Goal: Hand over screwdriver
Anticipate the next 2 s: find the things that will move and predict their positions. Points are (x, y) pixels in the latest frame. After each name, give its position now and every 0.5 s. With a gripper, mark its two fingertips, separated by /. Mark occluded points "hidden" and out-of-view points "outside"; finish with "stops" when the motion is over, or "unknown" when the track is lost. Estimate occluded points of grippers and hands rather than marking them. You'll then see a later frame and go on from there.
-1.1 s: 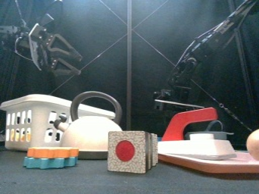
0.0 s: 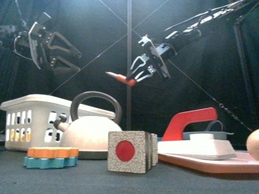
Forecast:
toy screwdriver with orange handle: (122, 79) (115, 69) (110, 60) stops
left gripper: (81, 55)/(80, 70) (91, 44)/(89, 60) (100, 37)/(97, 55) (107, 45)/(102, 59) (106, 47)/(102, 52)
right gripper: (127, 79)/(133, 83) (122, 72)/(129, 77) (118, 65)/(126, 71) stops

